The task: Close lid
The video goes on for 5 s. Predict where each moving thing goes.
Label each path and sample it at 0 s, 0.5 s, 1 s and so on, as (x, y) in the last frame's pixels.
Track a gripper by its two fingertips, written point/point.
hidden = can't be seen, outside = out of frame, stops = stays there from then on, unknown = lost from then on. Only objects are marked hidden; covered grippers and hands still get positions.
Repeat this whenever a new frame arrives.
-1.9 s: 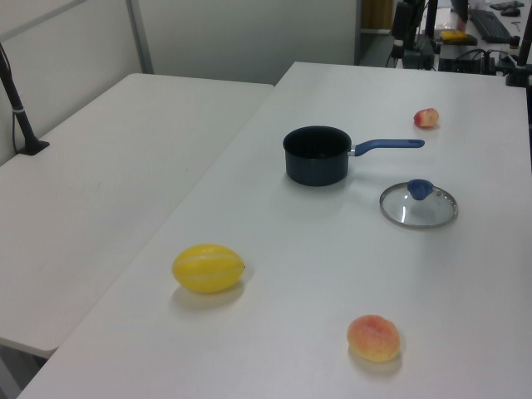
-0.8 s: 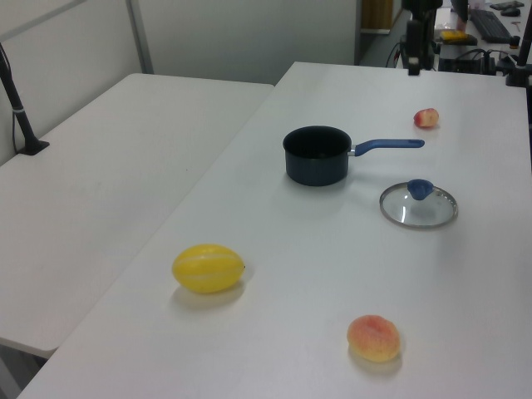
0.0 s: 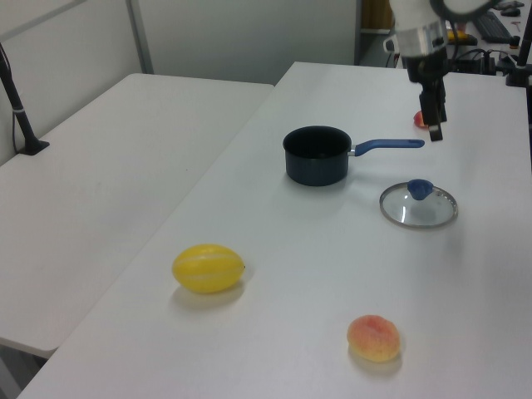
glass lid with blue knob: (418, 204) (418, 204) (418, 204) (418, 204) (418, 204) (418, 204) (419, 202) (423, 205) (431, 199) (412, 163) (378, 117)
gripper: (441, 124)/(436, 141) (435, 149)/(433, 170) (425, 169)/(422, 191) (422, 173)/(418, 195) (422, 172)/(419, 195) (421, 176)/(418, 199) (422, 184)/(420, 200) (424, 185)/(423, 202) (434, 180)/(435, 198) (416, 142)/(415, 157) (386, 98)/(381, 109)

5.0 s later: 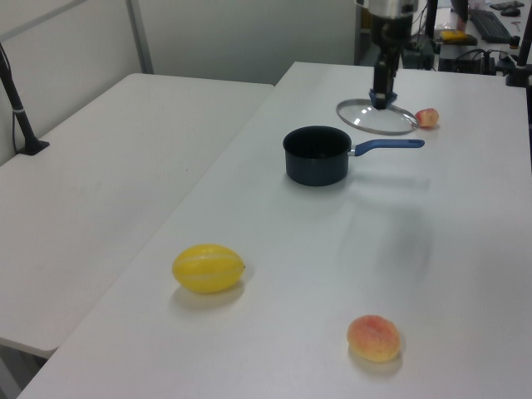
glass lid with blue knob: (377, 116) (351, 105) (335, 116) (322, 124) (321, 136) (320, 137) stops
gripper: (385, 97)/(380, 108) (361, 88)/(351, 97) (344, 100)/(334, 110) (332, 107)/(322, 118) (329, 118)/(320, 130) (327, 120)/(318, 132) (328, 122)/(319, 134) (329, 118)/(317, 137) (329, 101)/(315, 120) (369, 69)/(348, 85) (416, 49)/(395, 62)

